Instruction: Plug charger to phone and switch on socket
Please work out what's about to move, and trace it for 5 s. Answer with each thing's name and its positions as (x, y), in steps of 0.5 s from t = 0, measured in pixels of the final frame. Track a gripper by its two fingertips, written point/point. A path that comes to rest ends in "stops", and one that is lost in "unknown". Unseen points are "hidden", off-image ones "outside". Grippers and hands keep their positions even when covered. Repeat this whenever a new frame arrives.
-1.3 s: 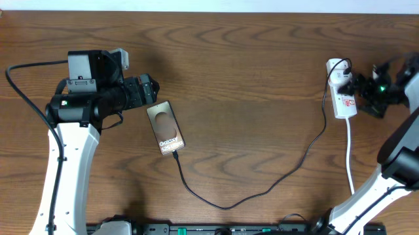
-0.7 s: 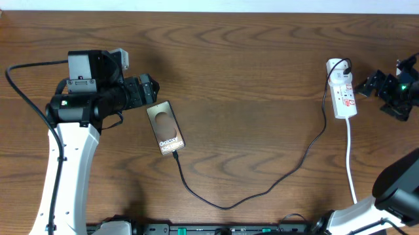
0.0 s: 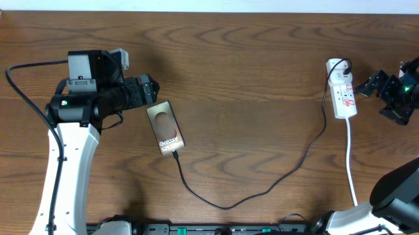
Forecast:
robot's left gripper: (132, 89)/(160, 83) (132, 89)/(160, 83) (118, 101)/(151, 101) (119, 117)/(155, 131) (113, 129)/(147, 135) (107, 134)/(141, 135) stops
robot's right gripper: (357, 89)/(380, 110) (357, 89)/(380, 110) (356, 89)/(380, 110) (356, 89)/(380, 110) (356, 89)/(380, 110) (356, 89)/(380, 110) (356, 89)/(380, 110) (356, 89)/(380, 110) (356, 74)/(382, 90) (304, 78)/(340, 74) (305, 120)/(343, 115)

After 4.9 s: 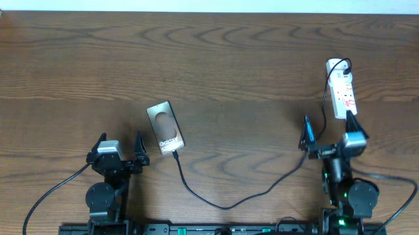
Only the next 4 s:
robot's right gripper: (306, 117)/(345, 112) (300, 133)/(336, 129) (303, 134)/(339, 132) stops

